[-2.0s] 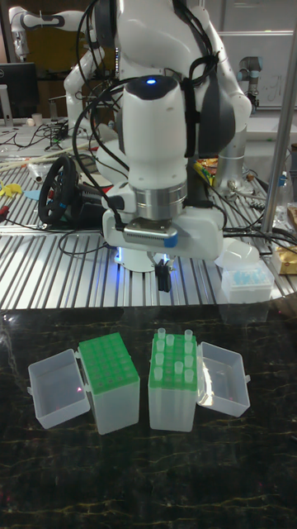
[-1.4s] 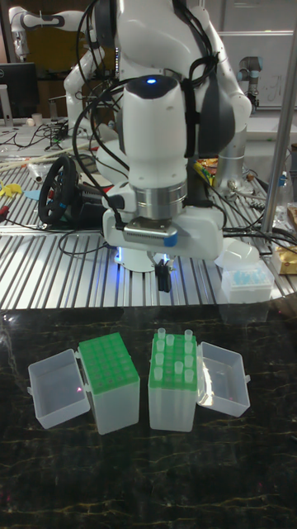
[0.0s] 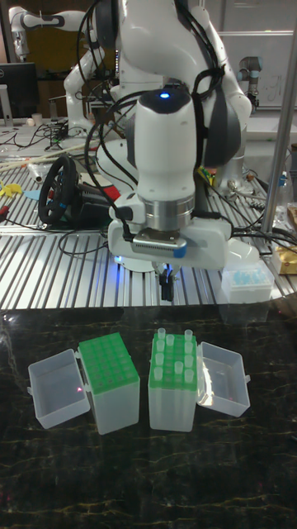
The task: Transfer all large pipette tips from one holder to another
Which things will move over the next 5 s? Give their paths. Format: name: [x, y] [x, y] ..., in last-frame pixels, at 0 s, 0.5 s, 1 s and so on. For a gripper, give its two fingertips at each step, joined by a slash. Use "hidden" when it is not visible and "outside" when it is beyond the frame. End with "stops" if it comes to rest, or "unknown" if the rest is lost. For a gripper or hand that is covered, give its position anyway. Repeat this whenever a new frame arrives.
robot gripper: [164, 299]/[170, 300] [161, 302]/[172, 303] [157, 306]/[175, 308] [153, 310]/[178, 312] [149, 314]/[180, 317] [145, 318]/[183, 321] [141, 322]/[186, 326] [138, 326]/[187, 330] [138, 330]/[186, 333] stops

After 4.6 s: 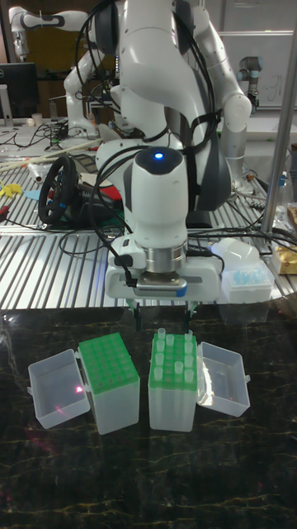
robot gripper: [139, 330]/[187, 332] [139, 330]/[187, 332] [139, 330]/[187, 331] [139, 331]/[187, 330] [139, 331]/[187, 330] [140, 333]/[186, 329] [140, 335]/[186, 329] [139, 337]/[184, 330] [138, 338]/[184, 331] [142, 337]/[181, 332] [148, 337]/[175, 333]

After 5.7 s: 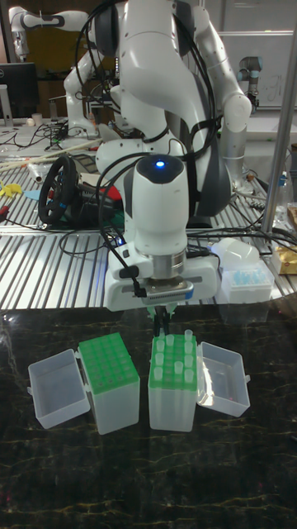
large translucent pipette tip: [161, 351] [160, 343] [159, 336] [161, 328] [161, 320] [159, 310] [159, 300] [159, 291] [146, 293] [132, 294] [127, 294]
green-topped tip holder with clear lid: [192, 381] [189, 380] [187, 378] [186, 378] [185, 377] stops
robot gripper: [157, 336]/[167, 334] [155, 327]/[166, 326] [154, 318]/[165, 318] [156, 309]/[167, 308] [158, 299]/[168, 299] [155, 287]/[166, 288] [155, 276]/[166, 276] [155, 267]/[167, 267] [142, 268]/[153, 268] [128, 269]/[140, 270] [123, 269]/[134, 270]

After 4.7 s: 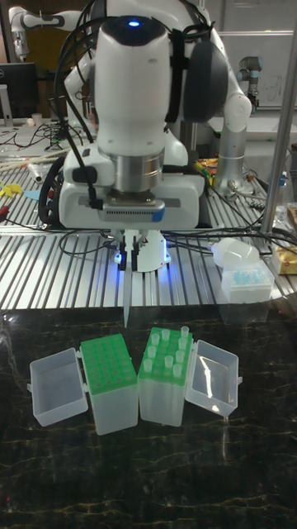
large translucent pipette tip: [127, 295] [127, 294] [126, 292] [120, 291] [105, 292] [95, 296] [91, 302] [89, 307] [87, 309] [84, 312] [85, 312]
robot gripper: [123, 270]/[135, 270] [122, 269]/[134, 270] [121, 266]/[133, 268] [115, 265]/[126, 267] [99, 265]/[110, 267] [88, 269]/[99, 270] [84, 276]/[95, 277] [81, 280]/[92, 281] [79, 283]/[90, 284] [77, 286]/[88, 286] [76, 286]/[87, 286]

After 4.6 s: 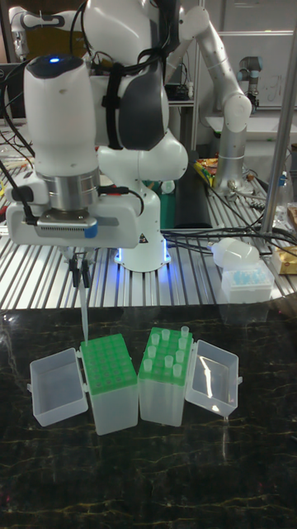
large translucent pipette tip: [84, 312] [85, 312] [85, 311] [86, 315] [86, 319] [87, 324] [87, 330] [89, 340] [90, 351] [91, 357] [91, 357]
robot gripper: [76, 286]/[87, 287] [77, 286]/[87, 286] [77, 285]/[88, 286] [78, 290]/[88, 290] [78, 295]/[89, 296] [79, 300]/[90, 301] [76, 303]/[93, 304] [70, 302]/[99, 304] [63, 302]/[106, 304] [64, 299]/[114, 303] [76, 293]/[123, 301]

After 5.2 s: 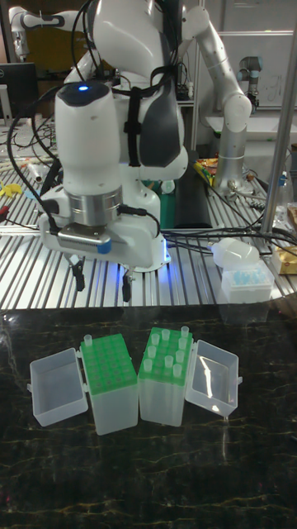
robot gripper: [80, 290]/[127, 301] [96, 288]/[138, 303] [109, 291]/[148, 309] [120, 297]/[156, 318] [126, 304]/[162, 326] [132, 311]/[166, 334] [134, 319]/[168, 342] [135, 318]/[168, 341] [135, 317]/[169, 341] [136, 318]/[170, 342] [136, 322]/[171, 346]

